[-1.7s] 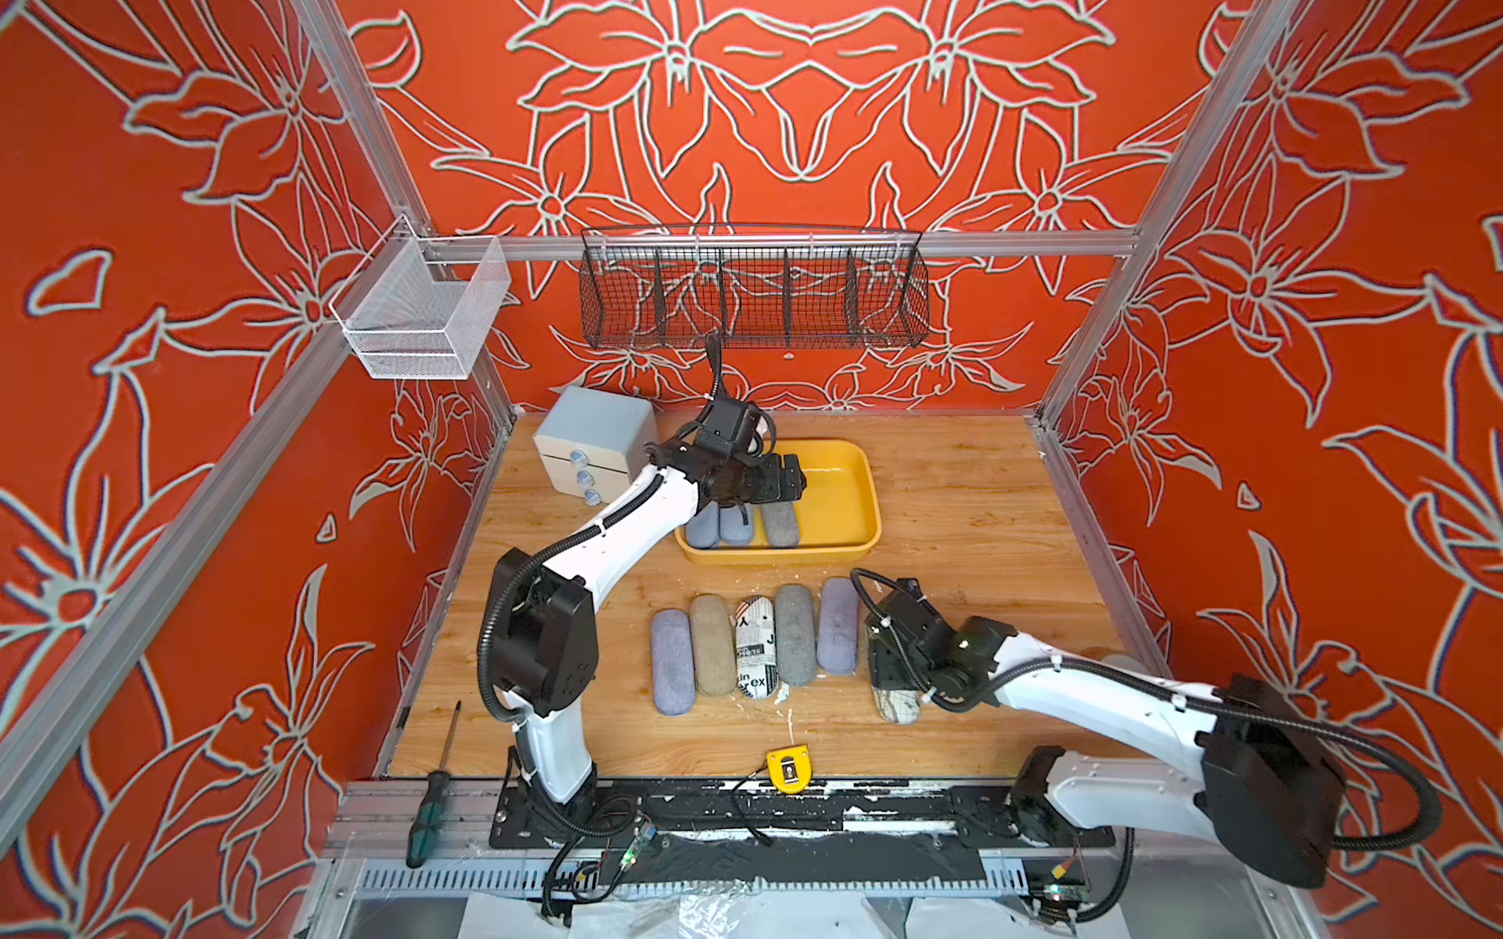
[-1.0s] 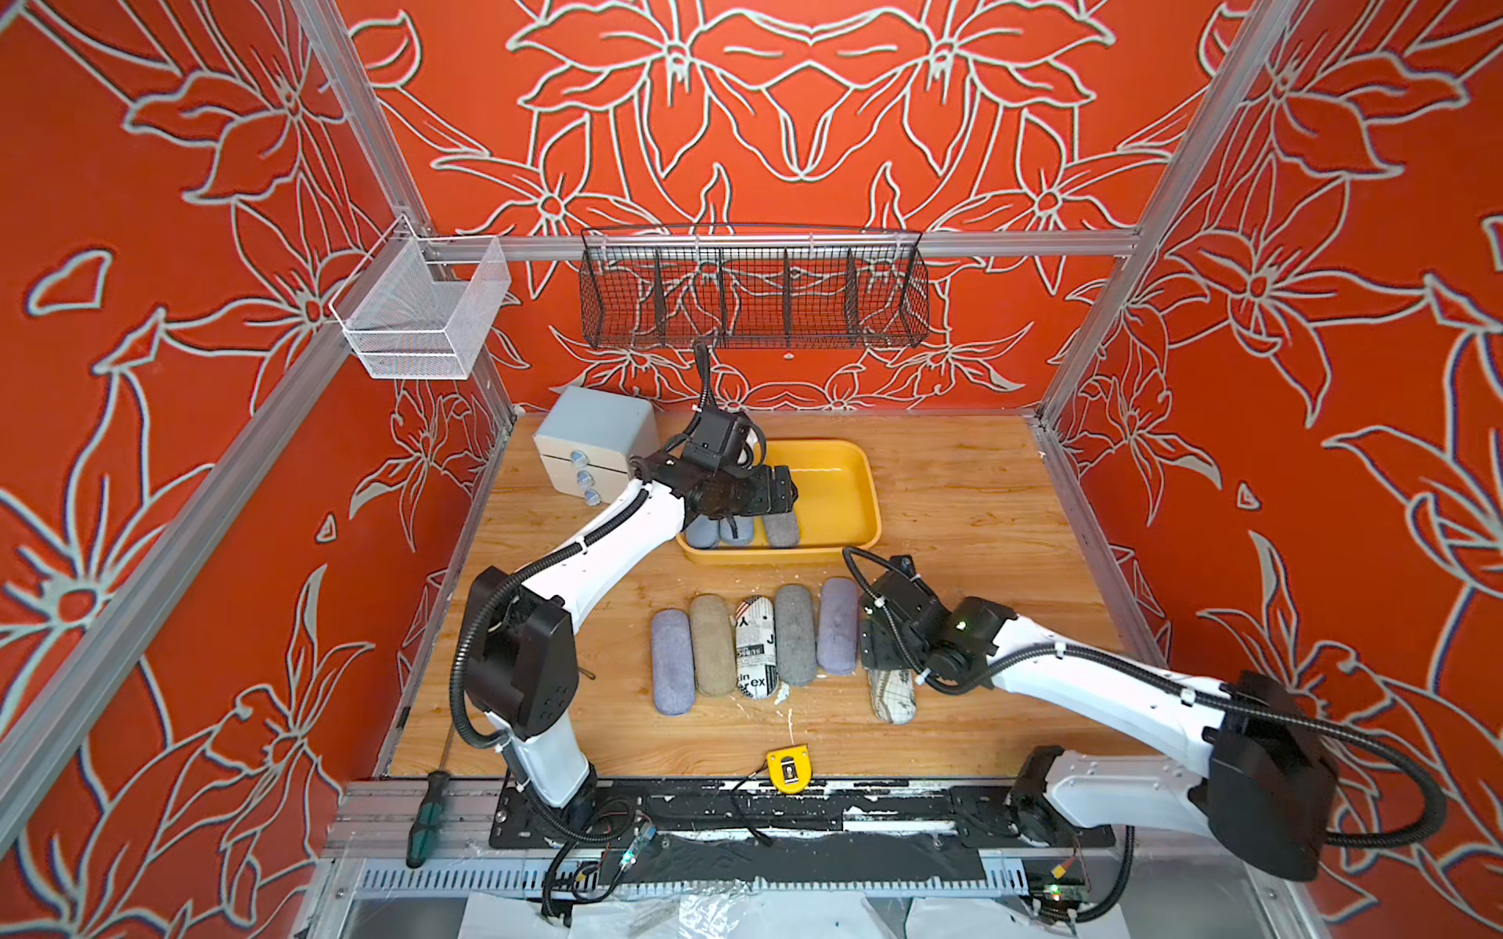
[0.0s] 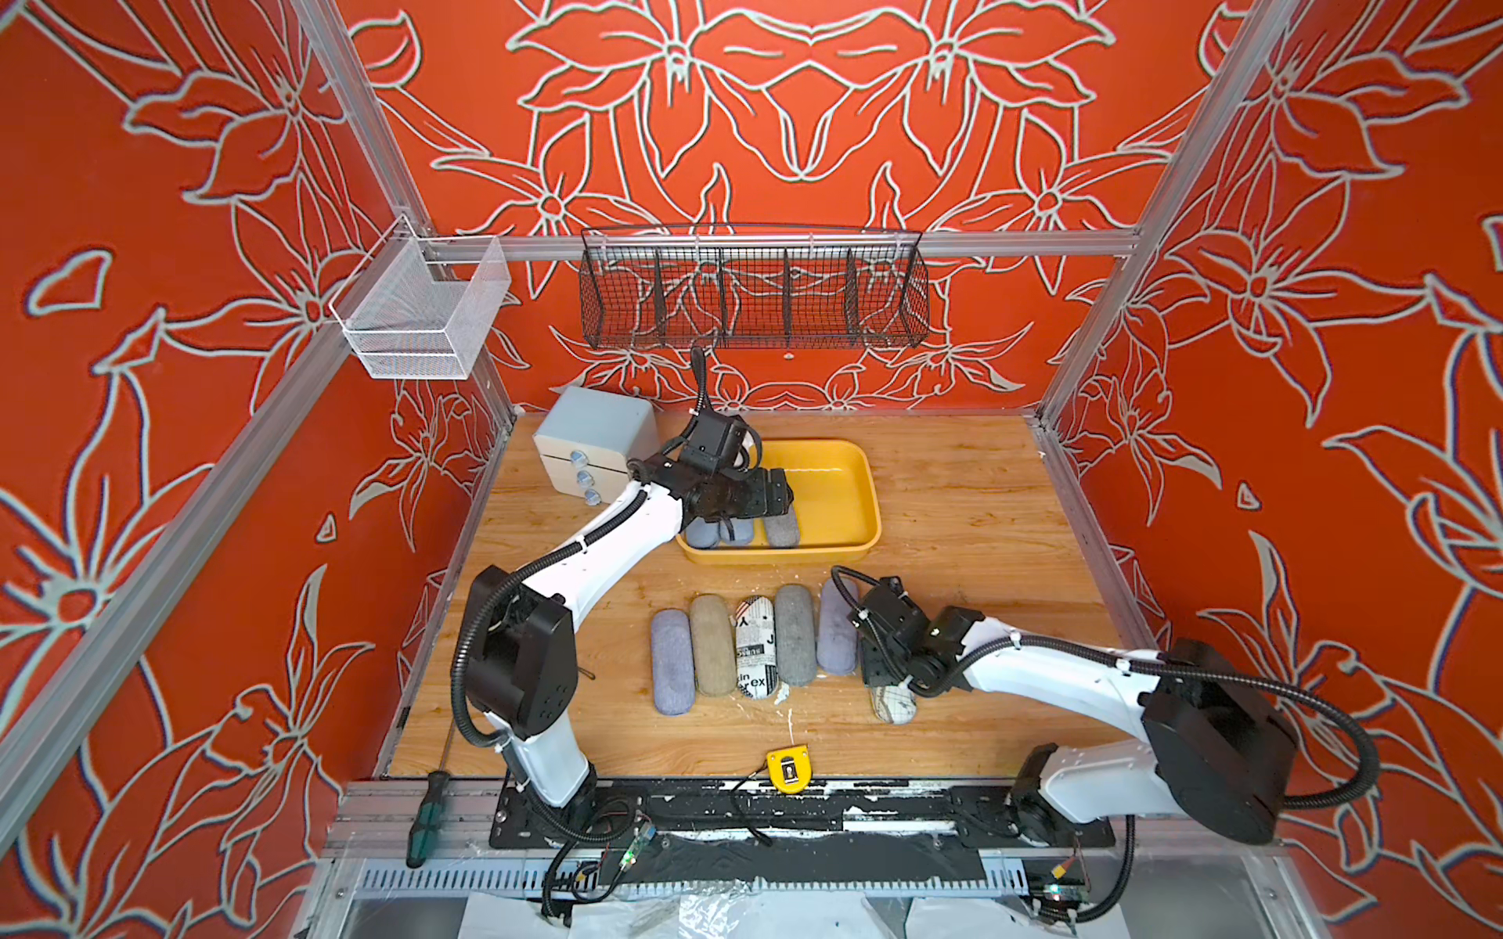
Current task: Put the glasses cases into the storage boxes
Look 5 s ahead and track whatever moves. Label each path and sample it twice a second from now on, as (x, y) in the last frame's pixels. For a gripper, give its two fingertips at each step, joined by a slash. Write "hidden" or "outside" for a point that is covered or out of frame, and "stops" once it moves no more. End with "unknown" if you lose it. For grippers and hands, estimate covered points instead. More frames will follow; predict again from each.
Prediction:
beige map-patterned glasses case: (888, 674) (872, 608) (857, 542) (817, 481) (813, 481) (813, 493) stops
left gripper: (742, 528)/(782, 523) (728, 543)/(769, 536) (714, 559)/(756, 549) (676, 607)/(718, 593) (668, 625)/(713, 611) (667, 629)/(712, 615) (667, 629)/(712, 615) (662, 645)/(704, 629) (660, 659)/(700, 642) (665, 652)/(705, 636) (667, 648)/(707, 631)
right gripper: (867, 685)/(909, 685) (853, 624)/(895, 622) (838, 563)/(881, 559) (798, 500)/(836, 495) (794, 496)/(832, 491) (795, 504)/(831, 499) (793, 507)/(833, 502) (798, 496)/(838, 496) (820, 539)/(861, 543) (826, 603)/(868, 610) (822, 629)/(862, 634)

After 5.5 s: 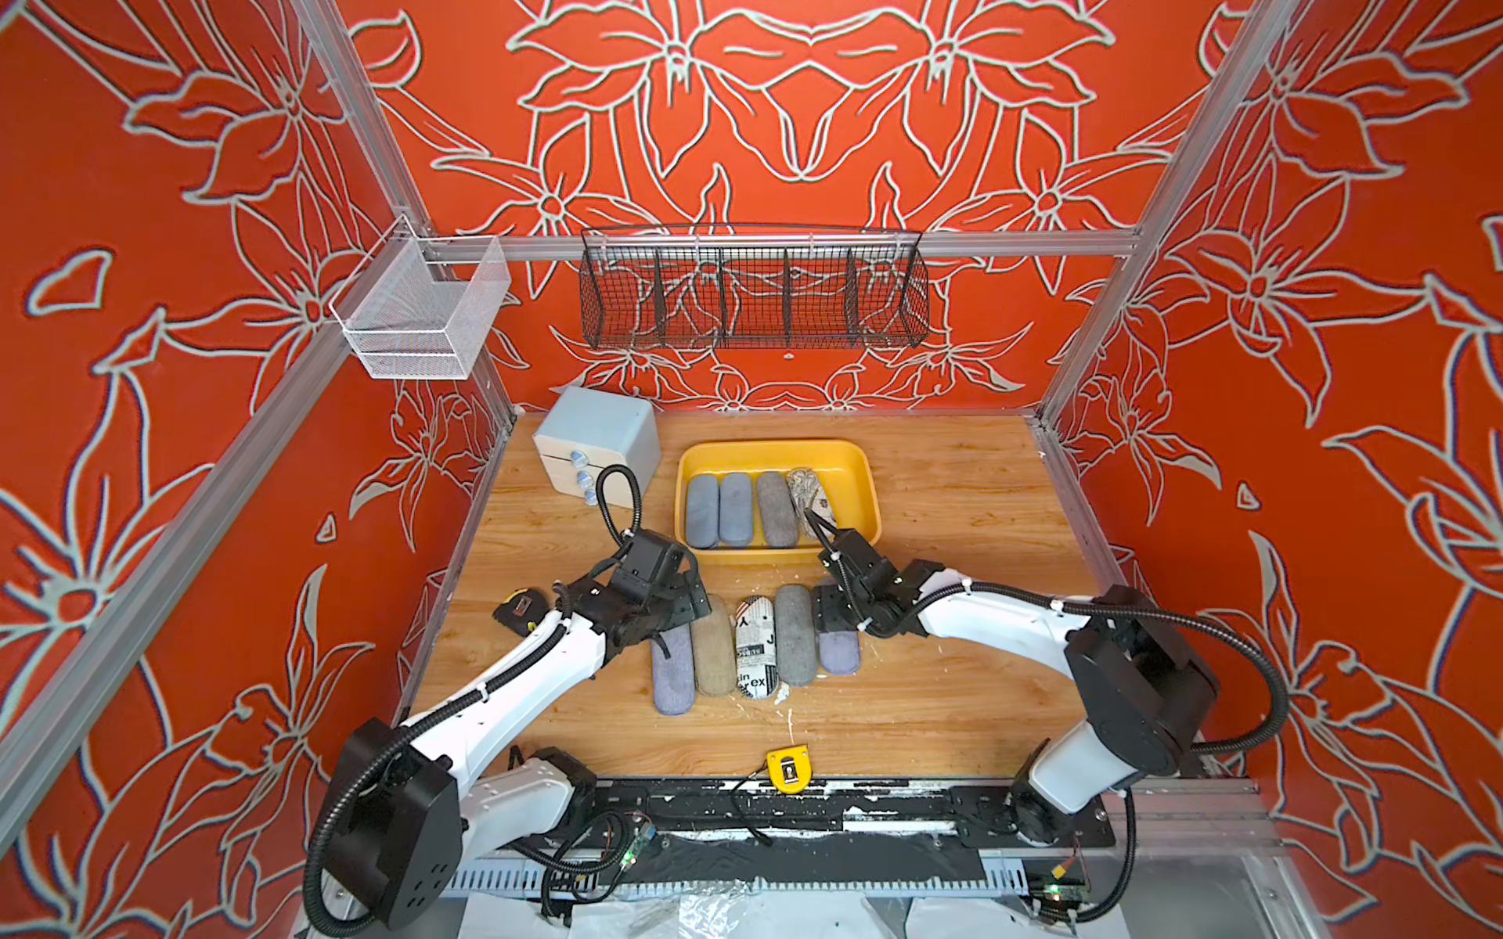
purple fabric glasses case: (836, 624) (838, 624) (839, 625) (844, 624) (855, 597) (841, 519) (836, 483) (837, 489) stops
right gripper: (817, 631)/(860, 634) (817, 634)/(860, 631) (818, 636)/(860, 632) (825, 642)/(865, 634) (834, 620)/(875, 611) (822, 539)/(861, 532) (817, 501)/(856, 494) (818, 505)/(856, 498) (822, 505)/(860, 499) (824, 501)/(864, 498) (837, 492)/(877, 495)

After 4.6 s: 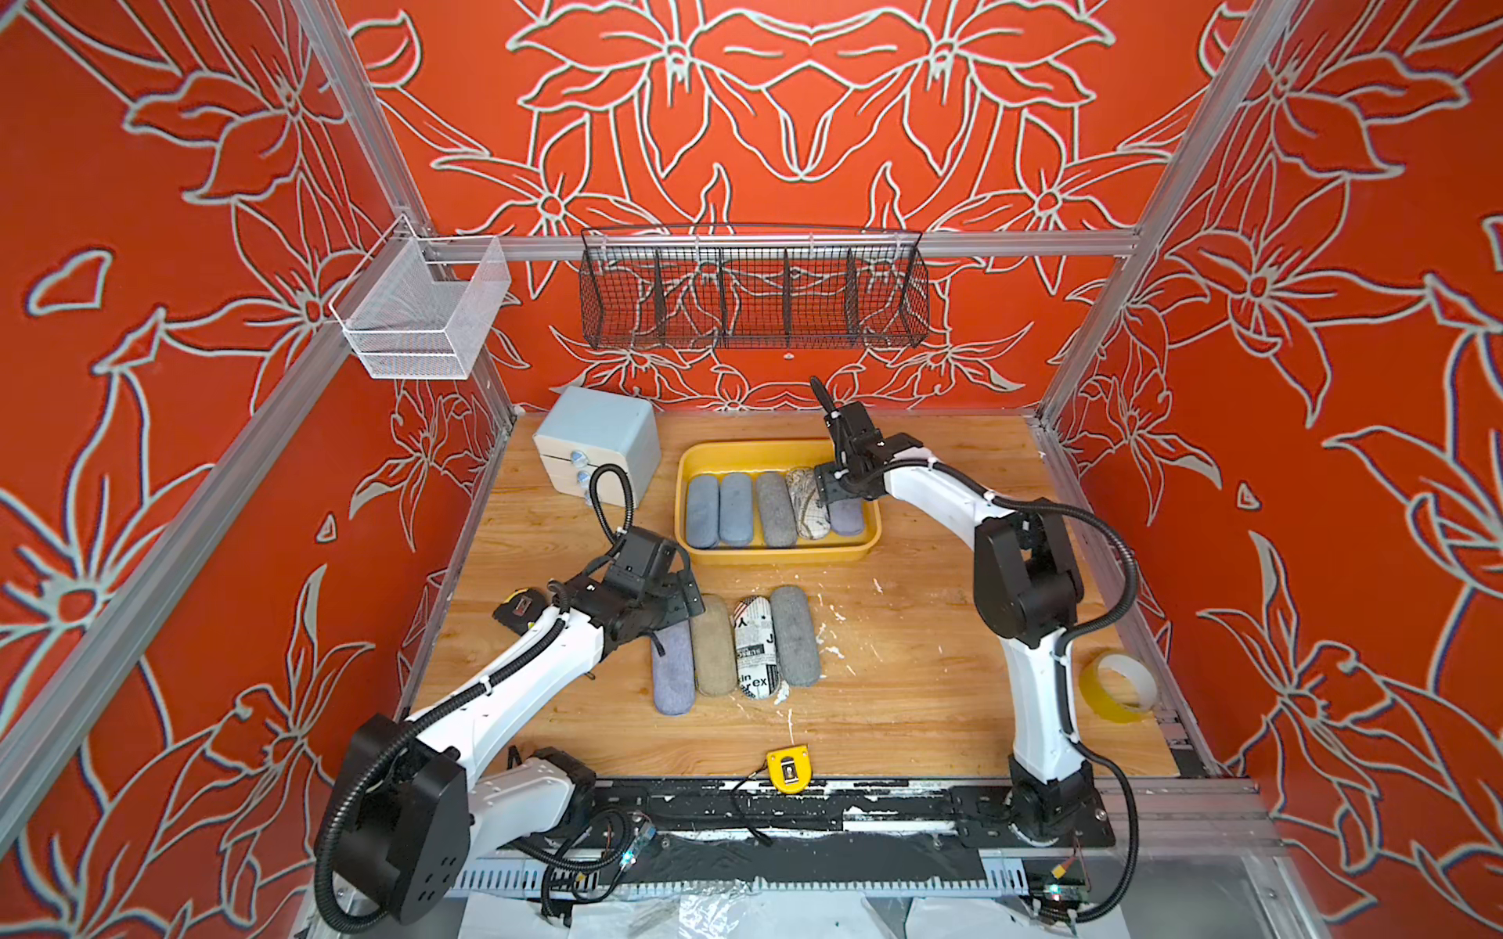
purple fabric glasses case: (672, 660) (672, 660) (672, 660) (672, 660) (672, 660) (672, 649) (684, 597) (706, 522) (712, 502) stops
left gripper: (660, 648)/(700, 631) (652, 667)/(694, 655) (654, 683)/(695, 669) (658, 688)/(698, 674) (658, 685)/(698, 674) (657, 675)/(698, 667) (665, 624)/(707, 618) (688, 539)/(727, 536) (695, 511)/(732, 512) stops
right gripper: (824, 500)/(864, 498) (840, 490)/(880, 494) (847, 515)/(887, 519) (848, 521)/(888, 526) (848, 522)/(888, 527) (848, 525)/(888, 530) stops

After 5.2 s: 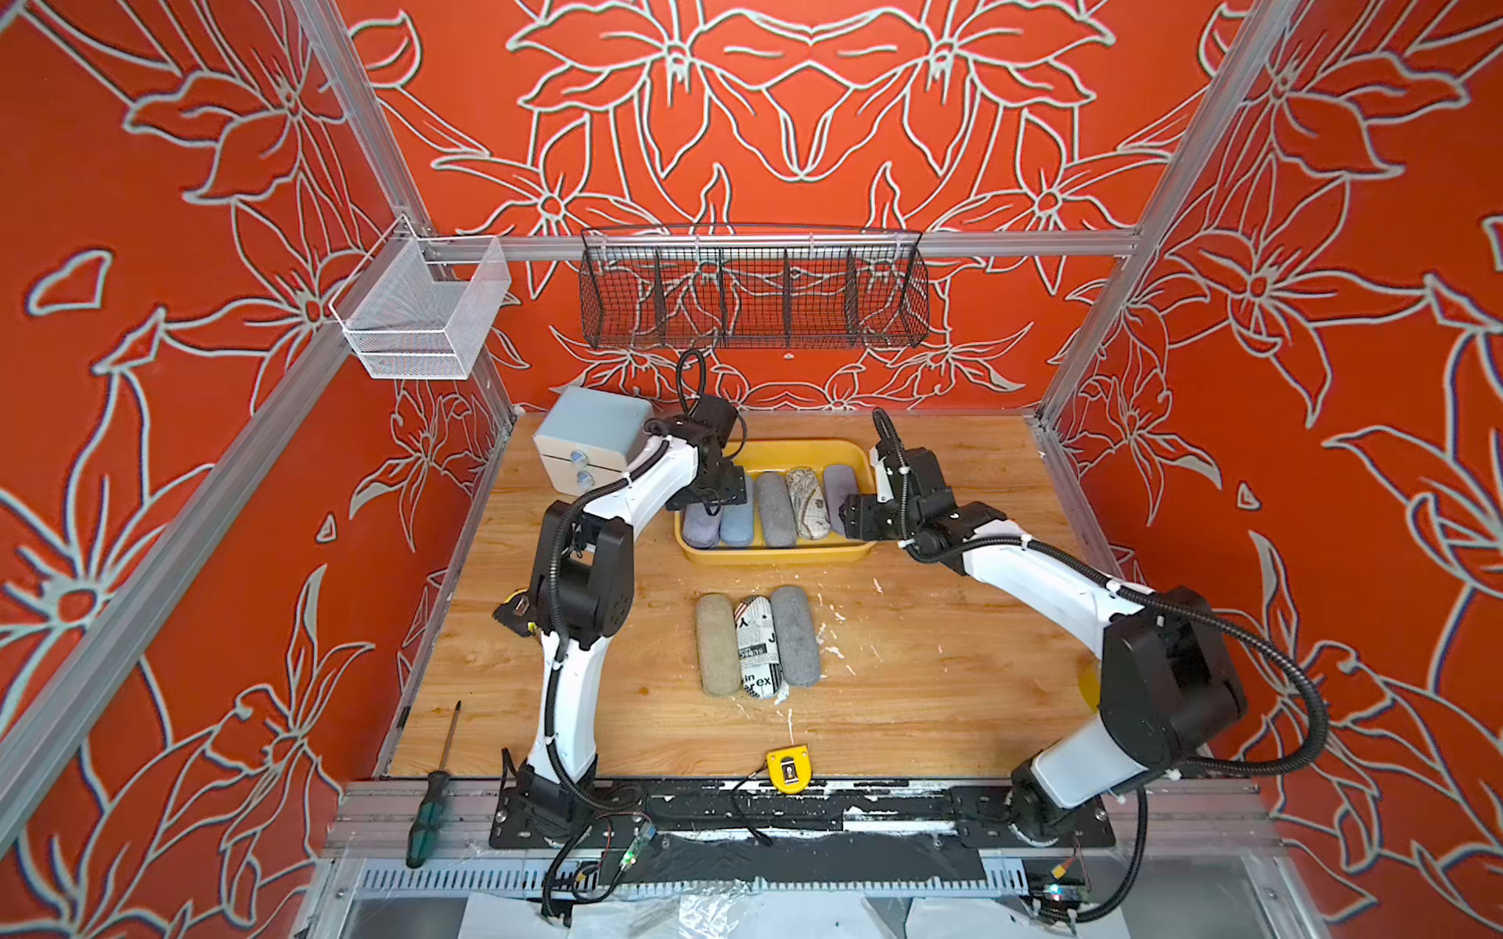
tan fabric glasses case: (716, 643) (716, 643) (716, 643) (716, 643) (716, 643) (716, 643) (714, 643) (710, 639) (712, 620) (736, 548) (751, 507)
left gripper: (690, 509)/(733, 512) (688, 507)/(730, 502) (689, 591)/(732, 584) (692, 665)/(734, 656) (698, 667)/(737, 659) (698, 663)/(737, 657) (695, 662)/(735, 657) (691, 659)/(731, 654) (691, 641)/(733, 636) (716, 562)/(755, 559) (733, 515)/(770, 514)

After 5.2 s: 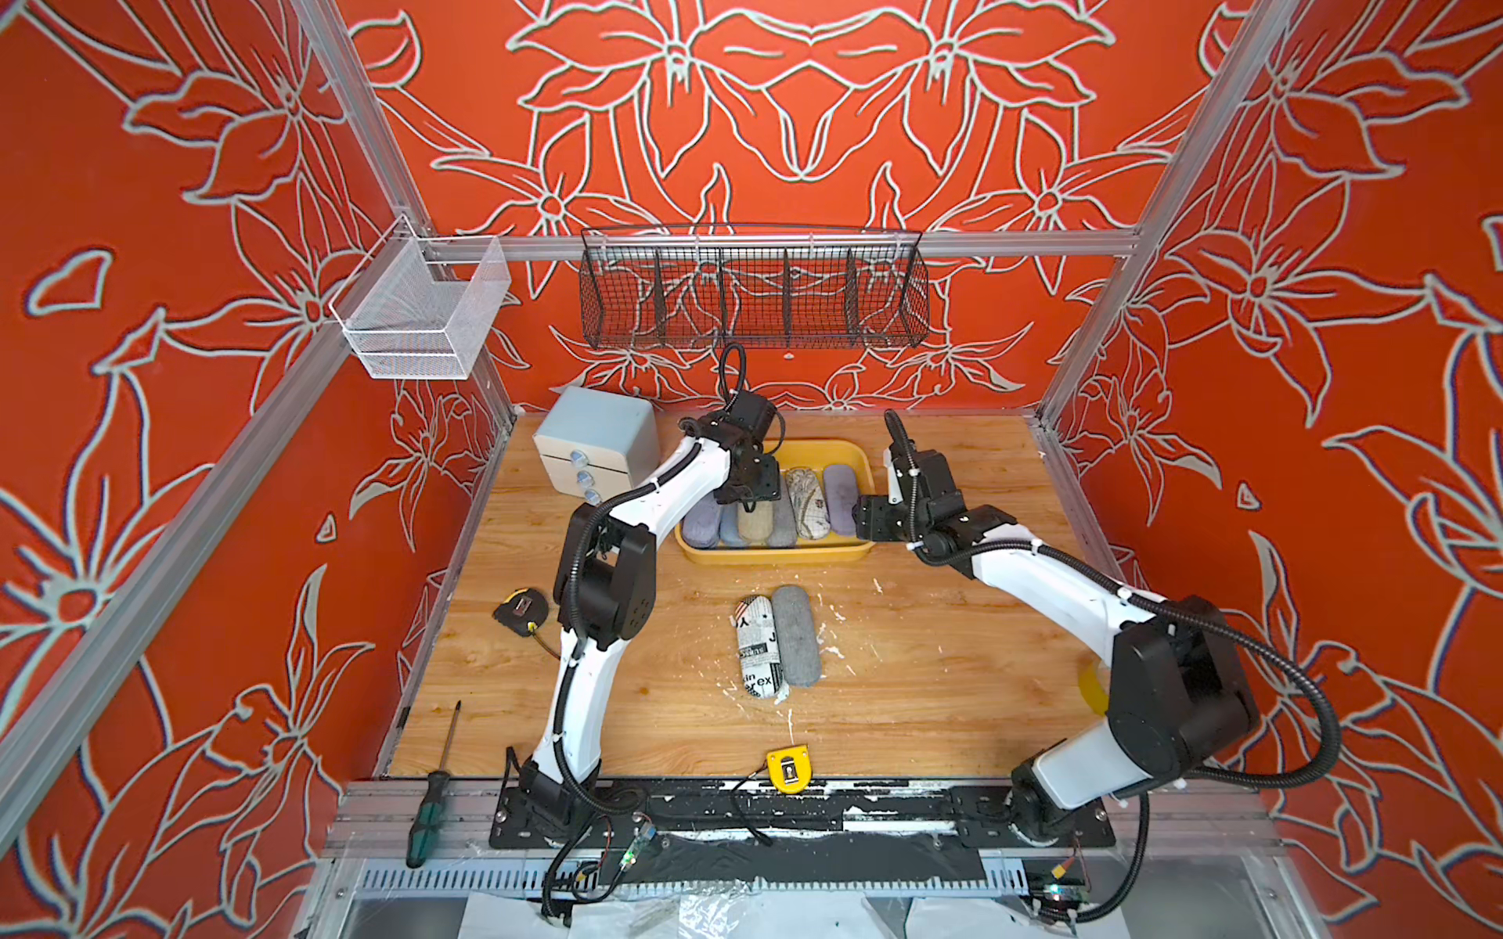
left gripper: (737, 507)/(773, 507) (728, 512)/(763, 512) (728, 512)/(763, 512) (726, 505)/(768, 502) (729, 521)/(770, 517) (721, 594)/(766, 587) (730, 646)/(773, 639) stops

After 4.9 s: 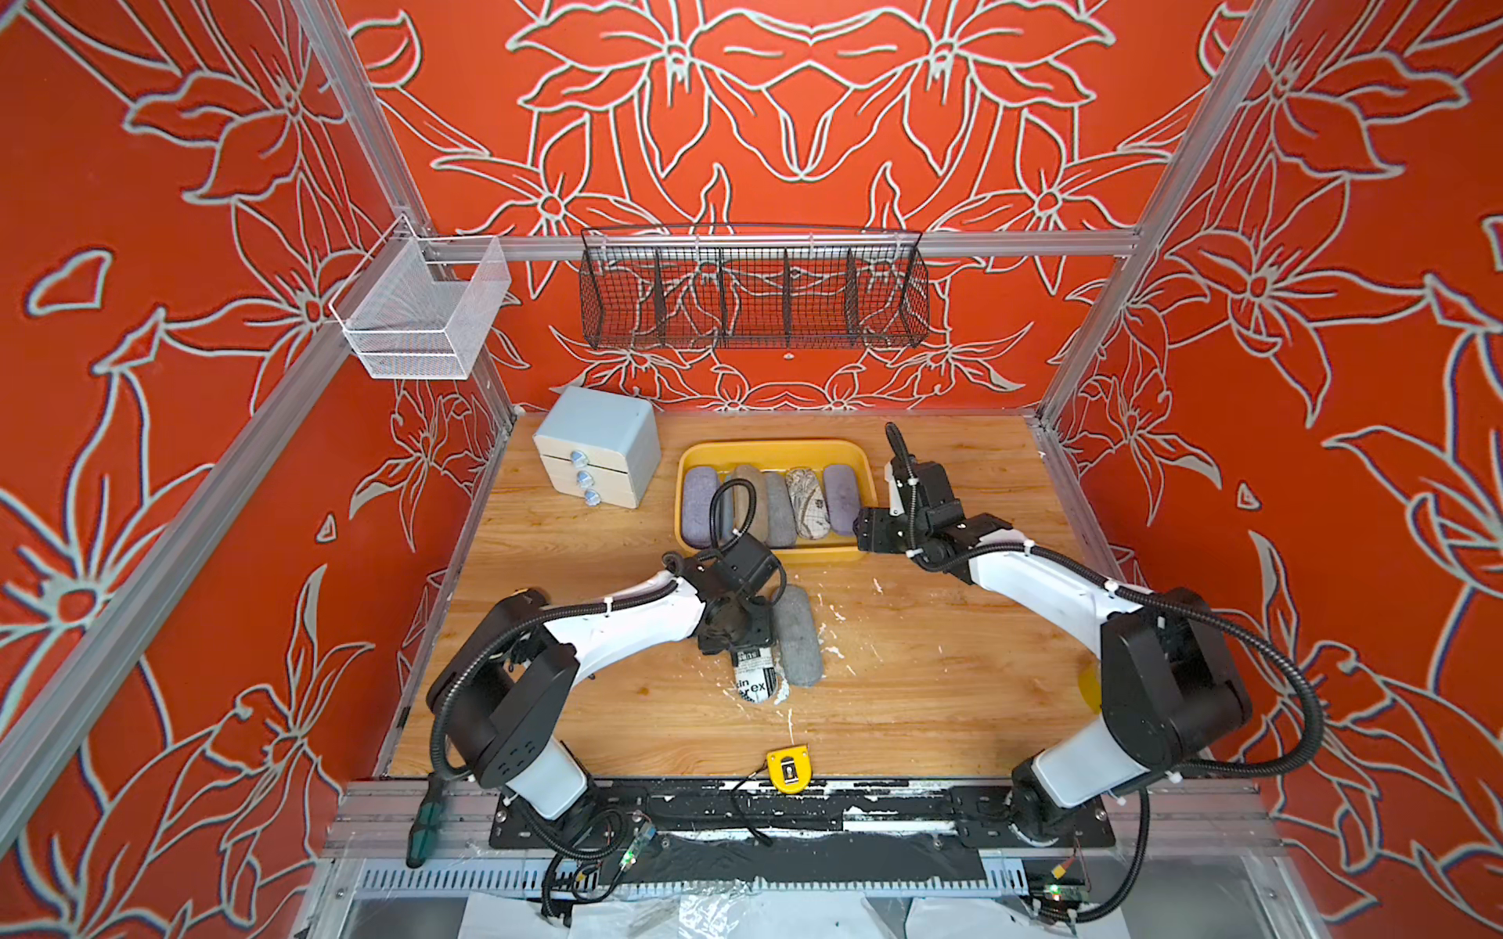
newspaper-print glasses case: (749, 648) (755, 618) (773, 561) (787, 513) stops
left gripper: (730, 662)/(770, 655) (734, 634)/(776, 627) (752, 575)/(795, 568) (769, 522)/(806, 517) (771, 513)/(806, 510) (769, 514)/(805, 510) (765, 508)/(804, 503) (757, 491)/(798, 486) (737, 503)/(779, 498) (717, 537)/(759, 529) (712, 547)/(754, 538)
right gripper: (857, 549)/(897, 554) (857, 549)/(897, 554) (859, 549)/(899, 554) (865, 551)/(905, 556) (867, 552)/(906, 556) (865, 553)/(905, 558) (863, 554)/(903, 559) (842, 570)/(882, 574) (806, 607)/(845, 609) (780, 642)/(821, 644) (775, 655)/(817, 655)

